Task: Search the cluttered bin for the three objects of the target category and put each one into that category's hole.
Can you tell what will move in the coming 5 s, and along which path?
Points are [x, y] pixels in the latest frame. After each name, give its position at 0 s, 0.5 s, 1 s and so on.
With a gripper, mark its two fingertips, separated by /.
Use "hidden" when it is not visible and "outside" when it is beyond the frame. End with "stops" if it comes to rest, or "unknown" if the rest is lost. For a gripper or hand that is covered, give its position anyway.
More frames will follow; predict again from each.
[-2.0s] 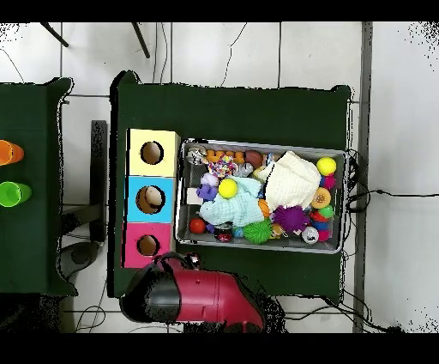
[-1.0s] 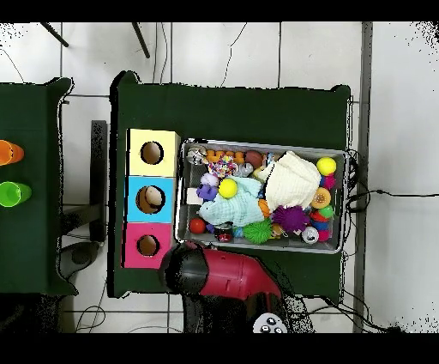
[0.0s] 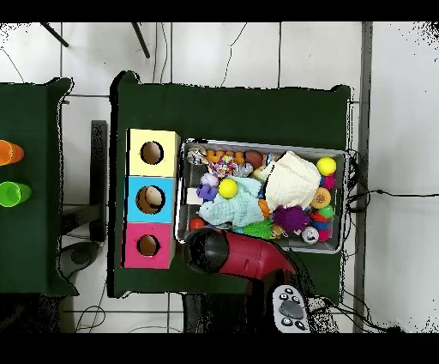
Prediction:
light blue cloth: [233, 203] [233, 203] [233, 203] [233, 203] [233, 203] [232, 202] [231, 201] [230, 201] [230, 199] [228, 197] [226, 191]
gripper: [211, 240]/[225, 241] [224, 237]/[238, 238] [229, 226]/[243, 227] [234, 218]/[246, 219] [233, 223]/[246, 224] [233, 216]/[245, 217] [238, 215]/[238, 215] [236, 215]/[236, 215] [228, 212]/[228, 212] [225, 210]/[225, 210] [219, 193]/[219, 193]

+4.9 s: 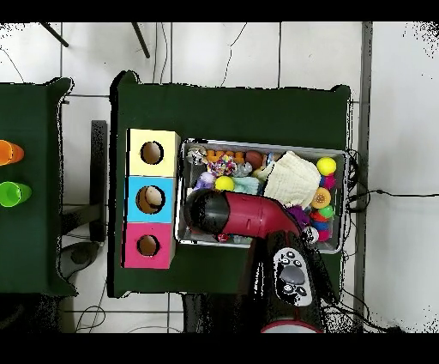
light blue cloth: [227, 193] [222, 181] [215, 170] [213, 166] [210, 163] [211, 166] [213, 175] stops
gripper: [220, 198]/[220, 198] [213, 168]/[213, 168] [207, 151]/[207, 151] [205, 147]/[205, 147] [205, 148]/[205, 148] [203, 161]/[216, 159] [206, 177]/[219, 175] [208, 189]/[222, 187] [207, 186]/[220, 184] [206, 186]/[219, 185] [213, 188]/[227, 187]

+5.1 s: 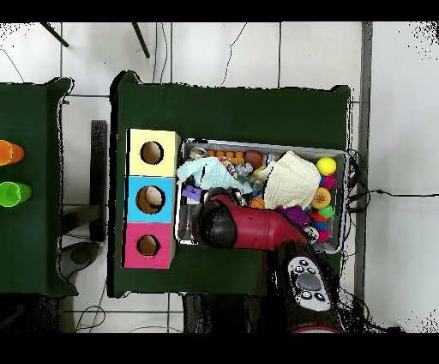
small orange basketball: [257, 207] [257, 207] [257, 207] [257, 207] [257, 207] [257, 207] [257, 207] [257, 206] [259, 204] [260, 202] [264, 199]
gripper: [223, 189]/[236, 188] [230, 200]/[243, 200] [225, 215]/[238, 214] [225, 220]/[238, 218] [227, 222]/[239, 221] [228, 222]/[241, 221] [237, 219]/[249, 218] [243, 214]/[255, 213] [243, 213]/[255, 211] [243, 211]/[255, 209] [243, 208]/[255, 206]

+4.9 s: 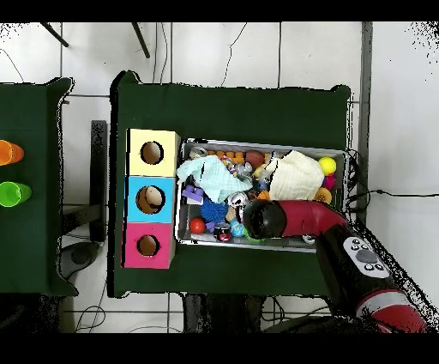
silver drink can: [237, 200] [236, 196] [232, 190] stops
gripper: [244, 210]/[256, 207] [241, 206]/[253, 203] [230, 193]/[241, 189] [230, 203]/[242, 198] [220, 224]/[233, 221] [226, 224]/[238, 222] [239, 226]/[252, 225] [247, 223]/[259, 223] [246, 217]/[259, 217] [248, 208]/[261, 208] [252, 205]/[265, 205]

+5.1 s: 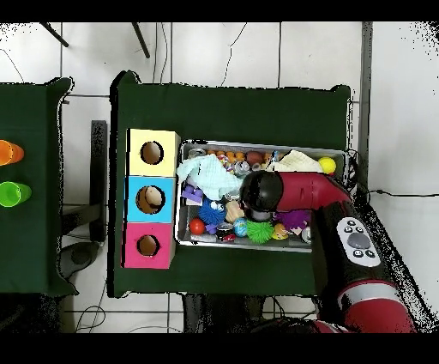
small orange basketball: hidden hidden hidden hidden hidden hidden [253, 206] [247, 211] stops
gripper: [253, 204]/[266, 204] [254, 203]/[267, 203] [257, 201]/[270, 202] [260, 201]/[273, 202] [263, 198]/[276, 199] [273, 190]/[287, 192] [283, 186]/[297, 188] [284, 184]/[298, 186] [282, 184]/[296, 186] [268, 182]/[282, 183] [260, 183]/[273, 183]

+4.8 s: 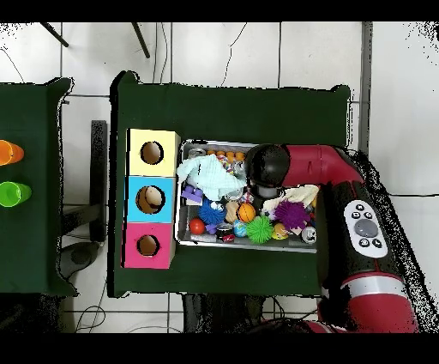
small orange basketball: [246, 212] [246, 212] [246, 212] [246, 212] [246, 212] [246, 213] [248, 221] [247, 229] hidden hidden [244, 214]
gripper: [261, 183]/[274, 183] [259, 182]/[272, 182] [258, 179]/[271, 180] [257, 175]/[270, 176] [258, 174]/[266, 174] [257, 174]/[265, 175] [243, 188]/[251, 189] [229, 211]/[235, 212] [216, 228]/[216, 228] [207, 238]/[207, 238] [206, 241]/[206, 241]

